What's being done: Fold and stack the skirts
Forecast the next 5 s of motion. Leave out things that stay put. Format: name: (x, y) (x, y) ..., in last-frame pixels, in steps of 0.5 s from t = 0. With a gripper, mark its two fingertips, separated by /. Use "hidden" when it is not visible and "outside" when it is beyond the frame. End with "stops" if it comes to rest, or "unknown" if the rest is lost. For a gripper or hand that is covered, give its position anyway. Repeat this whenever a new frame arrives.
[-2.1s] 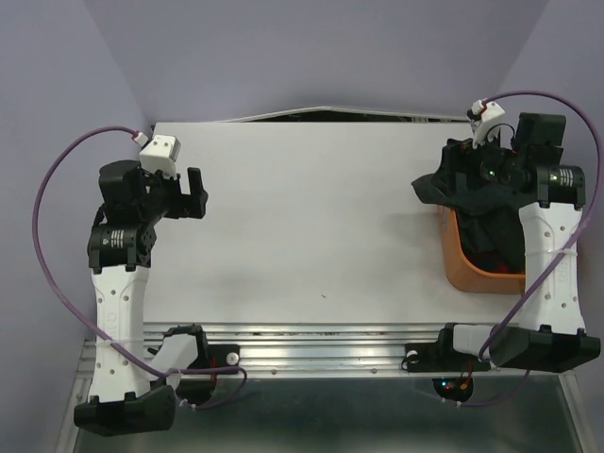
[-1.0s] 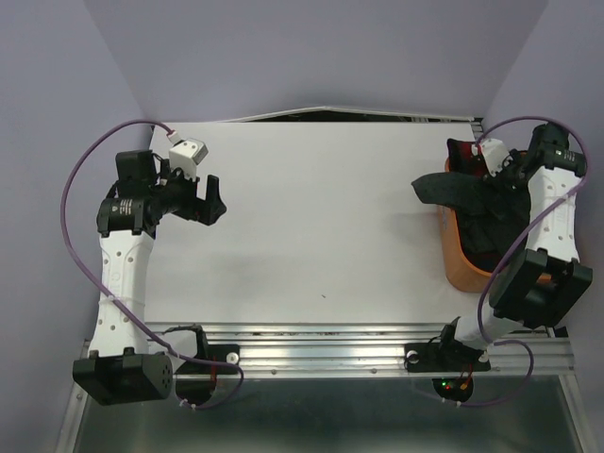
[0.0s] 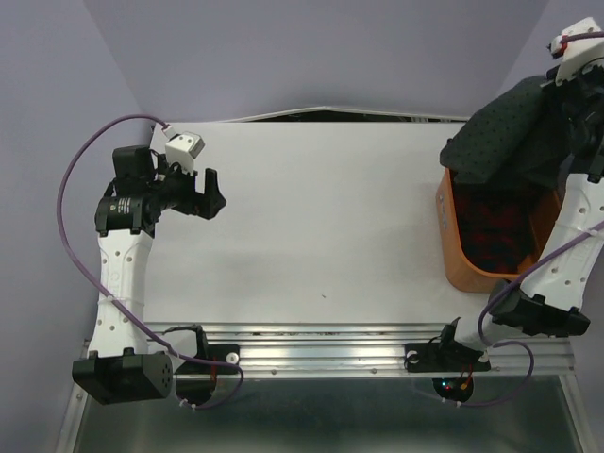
dark grey dotted skirt: (512, 140) (439, 123) (315, 199) (295, 225) (297, 225) (294, 220) (290, 217) (292, 203) (302, 175) (305, 154) (307, 140)
robot's left gripper: (197, 190)/(226, 201) (193, 167)/(222, 175) (193, 173)/(221, 185) (229, 199)/(249, 217) (264, 236)/(276, 249) (259, 209)/(268, 213) (242, 202)/(262, 212) (232, 225)/(252, 240) (241, 218)/(260, 243) (266, 220)/(288, 242) (275, 216)/(303, 229)
robot's right gripper: (552, 86)/(552, 86) (482, 15)/(482, 15) (308, 155)/(308, 155) (317, 179)/(338, 173) (349, 191)/(370, 180) (333, 232)/(347, 225) (318, 232)/(323, 228) (297, 183)/(297, 183) (306, 127)/(306, 127) (305, 106)/(305, 106) (302, 90)/(302, 90)

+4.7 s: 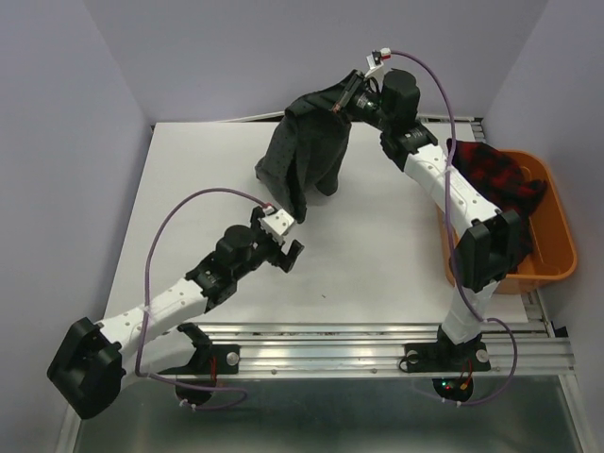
dark grey dotted skirt: (305, 149) (308, 135) (310, 132) (312, 143) (305, 176) (319, 255) (287, 269) (287, 269) (287, 269) (286, 267) (286, 264)
robot's left gripper: (277, 222)/(301, 243) (274, 201)/(304, 210) (266, 187)/(280, 189) (235, 141)/(235, 141) (211, 161)/(212, 161) (234, 202)/(235, 202) (202, 172)/(229, 178) (210, 203)/(229, 206) (216, 221)/(234, 222) (222, 217)/(232, 217) (224, 212)/(224, 212)
robot's right gripper: (307, 95)/(307, 95) (302, 89)/(302, 89) (303, 83)/(303, 83) (350, 64)/(350, 64) (380, 114)/(380, 114) (390, 145)/(391, 148) (349, 132)/(366, 144) (338, 181)/(350, 181) (315, 191)/(327, 184) (323, 196)/(324, 194) (334, 189)/(334, 189)

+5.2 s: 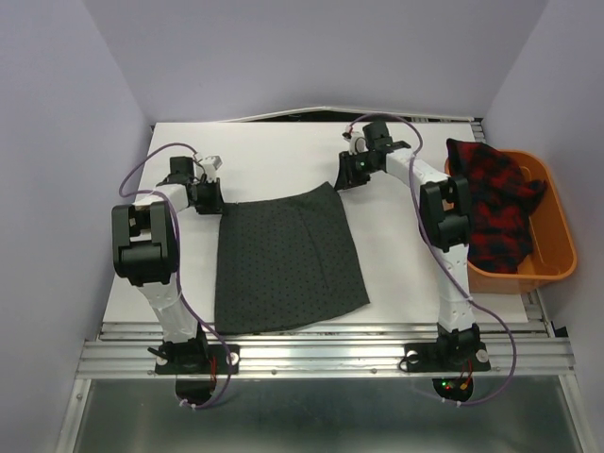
dark grey dotted skirt: (287, 262) (282, 260) (287, 264) (288, 265) (288, 265) (288, 262) (288, 259) (288, 254) (289, 252) (297, 240) (315, 234)
robot's left gripper: (227, 211)/(227, 211) (217, 210)/(225, 209) (222, 219)/(228, 221) (219, 209)/(231, 212) (221, 209)/(232, 212) (226, 212)/(226, 212) (224, 210)/(224, 210) (222, 202)/(228, 202) (223, 204)/(229, 205) (235, 212)/(237, 213) (274, 253)/(275, 255)
robot's right gripper: (336, 188)/(342, 187) (336, 188)/(349, 187) (329, 197)/(341, 193) (302, 183)/(311, 174) (310, 198)/(315, 185) (314, 193)/(314, 193) (320, 187)/(320, 187) (315, 166)/(328, 145) (330, 200)/(338, 194) (345, 216)/(350, 213) (332, 177)/(345, 166)

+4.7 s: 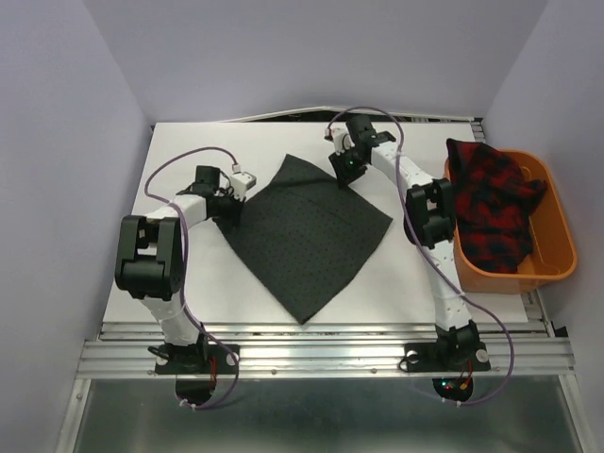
dark grey dotted skirt: (305, 233) (322, 235) (336, 237) (336, 237) (336, 237) (336, 236) (336, 235) (332, 234) (325, 233) (324, 231) (324, 225)
robot's left gripper: (240, 224)/(240, 225) (273, 226)/(276, 229) (271, 222)/(273, 228) (261, 250)/(260, 259) (264, 252)/(261, 261) (266, 256)/(262, 266) (265, 267)/(260, 279) (266, 269)/(266, 269) (255, 271)/(255, 271) (251, 259)/(251, 259) (256, 205)/(256, 205)
robot's right gripper: (342, 186)/(347, 182) (331, 176)/(344, 164) (360, 250)/(366, 238) (375, 300)/(377, 286) (385, 315)/(386, 300) (385, 299)/(385, 299) (383, 298)/(383, 298) (377, 293)/(377, 293) (381, 278)/(381, 278) (388, 243)/(388, 243) (389, 196)/(389, 196)

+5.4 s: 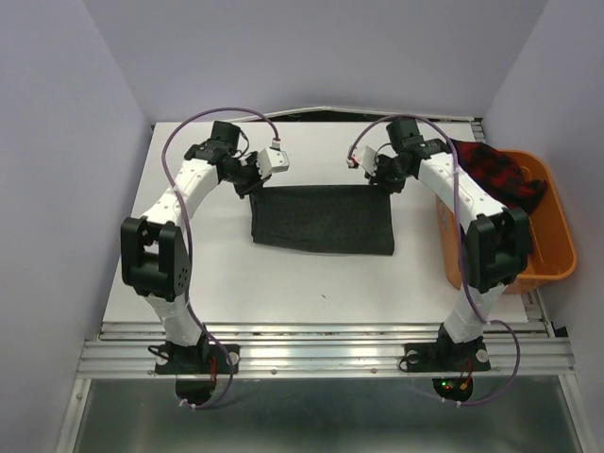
dark grey dotted skirt: (324, 219) (318, 216) (318, 216) (320, 220) (309, 224) (296, 238) (295, 245) stops
robot's left gripper: (262, 190)/(262, 190) (258, 195)/(259, 197) (242, 175)/(254, 185) (265, 229)/(269, 230) (248, 219)/(251, 219) (237, 202)/(245, 204) (266, 199)/(272, 200) (239, 172)/(255, 179) (244, 185)/(258, 185) (248, 180)/(261, 179) (237, 169)/(255, 173)
robot's right gripper: (386, 186)/(386, 186) (369, 188)/(372, 179) (356, 158)/(368, 139) (354, 200)/(359, 192) (354, 212)/(354, 211) (341, 250)/(341, 250) (333, 270)/(341, 270) (324, 174)/(337, 172) (311, 174)/(324, 176) (302, 175)/(310, 178) (298, 180)/(300, 180)

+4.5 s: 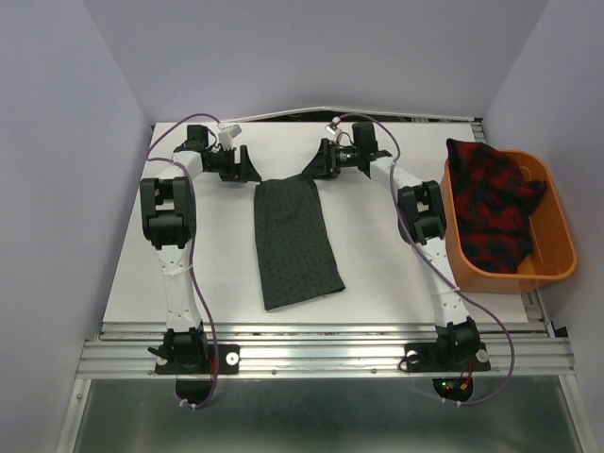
dark grey dotted skirt: (294, 243) (294, 243) (293, 242) (293, 242) (294, 241) (291, 234) (289, 227) (290, 221) (297, 233) (301, 246) (298, 247)
robot's left gripper: (248, 180)/(261, 179) (235, 166)/(254, 172) (225, 127)/(239, 148) (265, 161)/(269, 185) (274, 172)/(274, 193) (272, 184)/(272, 186) (260, 165)/(262, 167) (266, 170)/(268, 172) (281, 185)/(282, 187) (291, 229)/(293, 230) (292, 237)/(294, 239)
robot's right gripper: (302, 175)/(309, 178) (299, 180)/(300, 180) (293, 173)/(293, 173) (286, 175)/(286, 175) (285, 175)/(285, 175) (287, 177)/(287, 170) (328, 153)/(335, 153) (307, 209)/(309, 213) (303, 219)/(303, 220) (302, 214)/(302, 215) (308, 221)/(310, 224)

